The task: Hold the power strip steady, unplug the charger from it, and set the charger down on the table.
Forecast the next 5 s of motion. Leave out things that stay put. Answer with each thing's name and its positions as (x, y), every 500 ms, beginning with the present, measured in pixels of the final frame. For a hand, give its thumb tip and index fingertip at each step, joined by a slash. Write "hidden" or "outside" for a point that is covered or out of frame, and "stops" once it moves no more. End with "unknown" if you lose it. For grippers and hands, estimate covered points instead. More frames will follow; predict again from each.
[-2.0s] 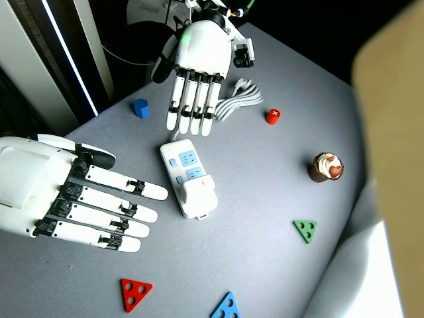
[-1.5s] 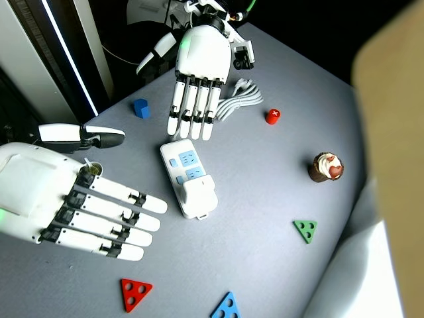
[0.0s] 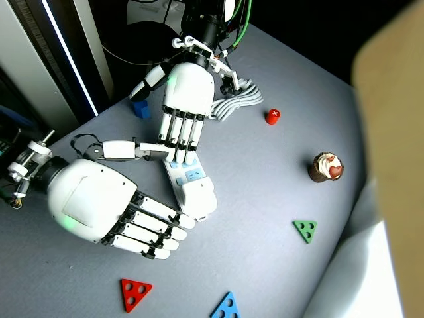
left robot hand: (172, 153)/(194, 224) (177, 152)/(202, 221) (173, 176)/(208, 220) (180, 176)/(213, 218) (188, 176)/(218, 216) (195, 177)/(224, 217) (196, 180)/(222, 220) (194, 184)/(210, 211) stops

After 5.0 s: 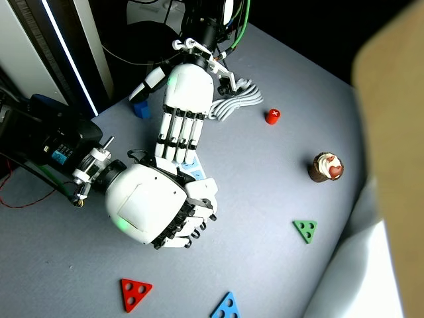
white charger: (201, 196) (197, 195) (193, 197) (214, 179) (218, 175) (195, 180) (157, 204) (129, 218) (128, 222) (132, 224) (134, 220)
left robot hand: (196, 183)/(213, 211) (193, 182)/(209, 209) (189, 184)/(203, 212) (207, 167)/(227, 194) (211, 163)/(231, 191) (189, 169)/(208, 196) (148, 192)/(167, 221) (120, 208)/(141, 231) (114, 216)/(144, 239) (115, 215)/(155, 244) (117, 192)/(166, 234)

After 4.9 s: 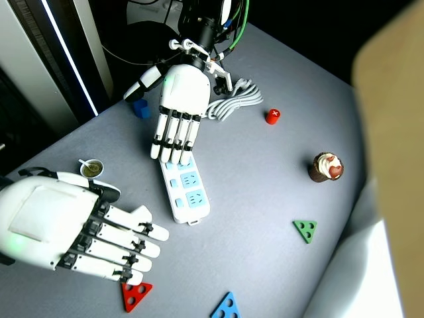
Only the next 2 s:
left robot hand: (119, 195)/(167, 236) (110, 180)/(162, 229) (94, 171)/(150, 211) (79, 162)/(139, 193) (66, 155)/(130, 179)
right robot hand: (125, 101)/(154, 158) (126, 99)/(156, 156) (125, 93)/(160, 155) (124, 87)/(164, 153) (123, 83)/(167, 152)

